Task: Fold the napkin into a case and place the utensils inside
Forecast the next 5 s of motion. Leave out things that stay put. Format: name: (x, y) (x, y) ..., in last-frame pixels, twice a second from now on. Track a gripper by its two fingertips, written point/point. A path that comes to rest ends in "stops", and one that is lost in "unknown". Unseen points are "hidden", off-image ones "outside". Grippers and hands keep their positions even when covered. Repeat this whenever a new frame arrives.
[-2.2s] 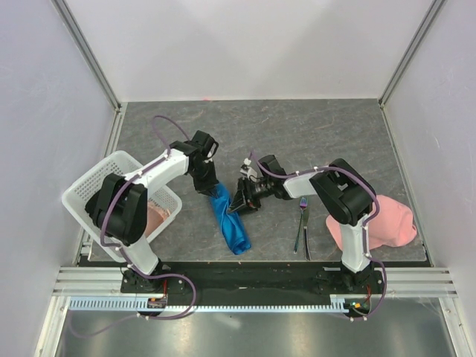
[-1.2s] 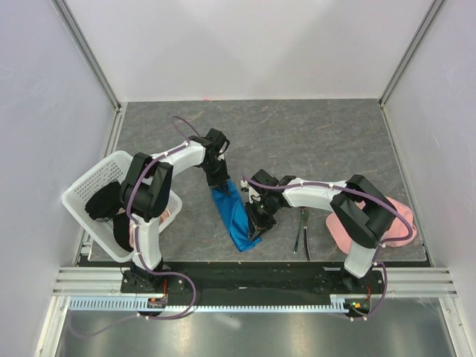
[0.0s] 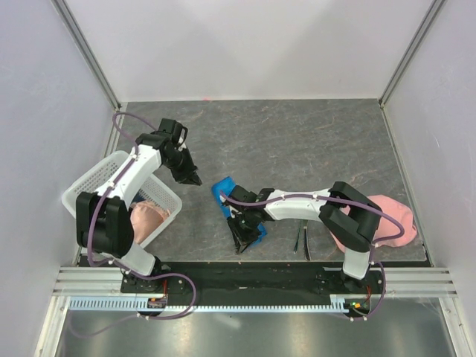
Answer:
blue napkin: (239, 211) (236, 186) (242, 185) stops
iridescent fork: (300, 225) (300, 225) (300, 225) (300, 225) (300, 225) (299, 225) (291, 217) (269, 193) (259, 185) (253, 182) (250, 187)
robot's left gripper: (200, 183)/(200, 182) (199, 186)/(199, 186) (228, 189)/(232, 188) (246, 199)/(251, 199) (245, 200)/(250, 200) (245, 200)/(250, 200) (246, 204)/(251, 203) (255, 205)/(261, 204) (258, 206)/(259, 206) (249, 199)/(249, 199) (243, 198)/(243, 198)
robot's right gripper: (238, 251)/(241, 250) (263, 203)/(265, 203) (284, 202)/(299, 204) (296, 223)/(305, 225) (299, 228)/(303, 228) (298, 227)/(300, 227) (297, 227)/(297, 227) (266, 191)/(266, 191) (257, 185)/(257, 185) (254, 174)/(259, 179) (255, 176)/(262, 181)

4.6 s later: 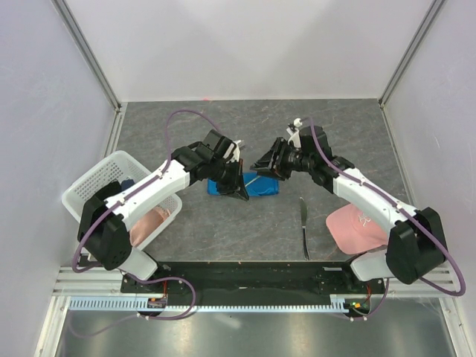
iridescent fork: (251, 181) (250, 189) (253, 187) (253, 188) (252, 188) (252, 189) (251, 191) (261, 177) (267, 165) (268, 164) (266, 168)
robot's left gripper: (248, 198)/(248, 198) (241, 197)/(241, 197) (233, 200)/(233, 200) (234, 204)/(234, 204) (235, 204)/(235, 204) (234, 204)/(234, 204) (226, 194)/(226, 194) (225, 182)/(225, 182) (224, 177)/(224, 177) (217, 180)/(217, 180) (216, 182)/(216, 182)
robot's right gripper: (252, 168)/(257, 173) (258, 182)/(266, 187) (270, 172)/(277, 173) (272, 168)/(276, 168) (268, 169)/(272, 169) (269, 171)/(271, 171) (270, 170)/(270, 170) (279, 152)/(279, 152) (290, 145)/(290, 145) (291, 139)/(291, 139) (288, 151)/(288, 151)

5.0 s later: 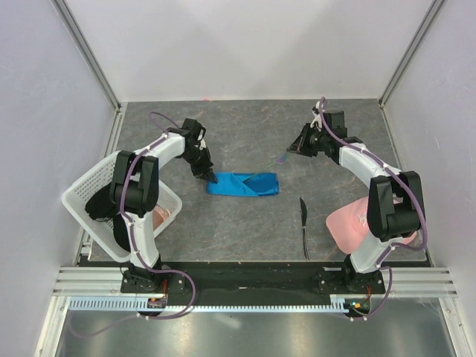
blue napkin: (243, 184) (232, 185) stops
iridescent fork: (267, 167) (259, 174) (258, 173) (254, 173) (242, 177) (238, 180) (236, 183) (235, 186) stops
robot's left gripper: (216, 181)/(216, 181) (216, 182)/(216, 182) (205, 176)/(205, 176) (200, 180)/(200, 180) (201, 187)/(201, 187) (202, 187)/(202, 187) (202, 187)/(202, 187) (202, 187)/(202, 187) (201, 185)/(202, 184) (216, 180)/(220, 178) (238, 193)/(243, 192)
robot's right gripper: (289, 149)/(289, 149) (279, 161)/(279, 161) (279, 161)/(279, 161) (278, 160)/(278, 160) (268, 165)/(268, 165) (261, 169)/(261, 169) (260, 175)/(260, 175) (261, 179)/(261, 179) (259, 177)/(270, 182) (295, 220)/(312, 223) (300, 235)/(305, 235)

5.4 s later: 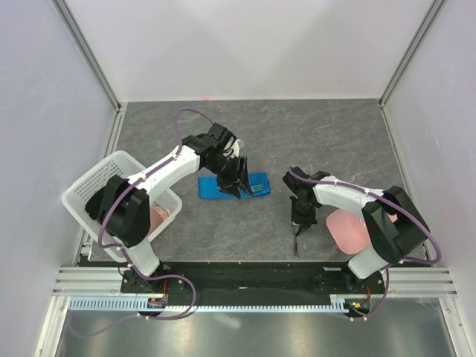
metal knife: (297, 228) (278, 215) (271, 209) (264, 203) (263, 202) (263, 207) (263, 215) stops
robot's left gripper: (241, 196)/(252, 194) (258, 215)/(268, 214) (259, 227)/(265, 227) (255, 226)/(255, 226) (253, 225)/(253, 225) (254, 230)/(254, 230) (252, 236)/(252, 236) (253, 236)/(253, 236) (253, 238)/(253, 238) stops
robot's right gripper: (296, 233)/(296, 233) (272, 214)/(272, 214) (268, 211)/(268, 211) (273, 191)/(282, 198) (271, 188)/(280, 195) (272, 184)/(284, 189) (279, 196)/(289, 182) (282, 206)/(282, 191) (277, 212)/(273, 198) (274, 211)/(271, 202) (273, 212)/(271, 206)

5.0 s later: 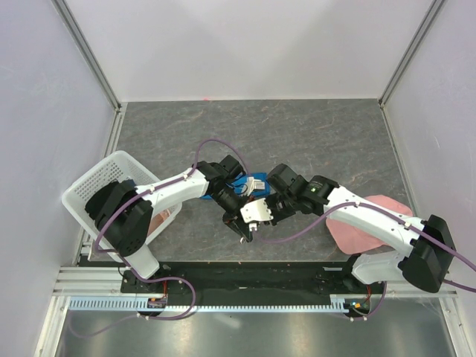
metal knife: (263, 218) (261, 216) (259, 214) hidden (261, 245) (261, 245) (261, 245) (265, 241) (269, 230) (269, 224) (263, 219)
robot's left gripper: (251, 240)/(251, 240) (248, 235)/(251, 234) (240, 222)/(245, 220) (236, 217)/(242, 215) (232, 207)/(238, 206) (214, 199)/(219, 197) (211, 205)/(216, 202) (211, 208)/(219, 204) (226, 211)/(233, 207) (238, 216)/(242, 213) (242, 215)/(242, 215)
robot's right gripper: (273, 212)/(271, 206) (272, 211)/(270, 206) (272, 211)/(271, 206) (271, 210)/(271, 208) (265, 221)/(271, 205) (244, 227)/(258, 220) (253, 235)/(262, 231) (258, 234)/(258, 234) (262, 222)/(262, 222) (260, 221)/(260, 221) (259, 218)/(260, 217)

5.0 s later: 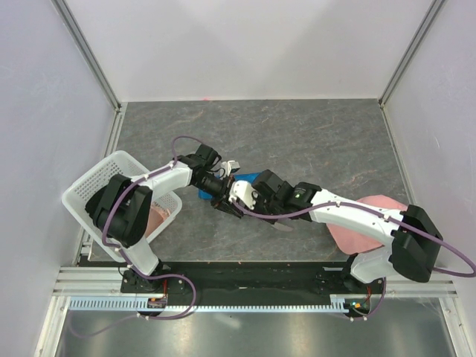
metal knife: (263, 219) (256, 203) (257, 196) (257, 194) (256, 194) (259, 177) (259, 176) (252, 179) (248, 181) (244, 182) (241, 182)
robot's left gripper: (242, 215)/(242, 215) (238, 202)/(238, 202) (237, 195)/(237, 195) (236, 193)/(236, 193) (235, 192)/(235, 192) (215, 174)/(215, 174) (201, 183)/(201, 183) (197, 187)/(197, 187) (198, 187)/(198, 187) stops
robot's right gripper: (258, 218)/(260, 213) (252, 186)/(271, 180) (257, 193)/(262, 184) (255, 198)/(258, 190) (256, 195)/(257, 192) (257, 176)/(257, 174) (261, 176)/(262, 174) (257, 179)/(257, 177) (259, 179)/(259, 178) (256, 178)/(256, 176) (250, 181)/(250, 179)

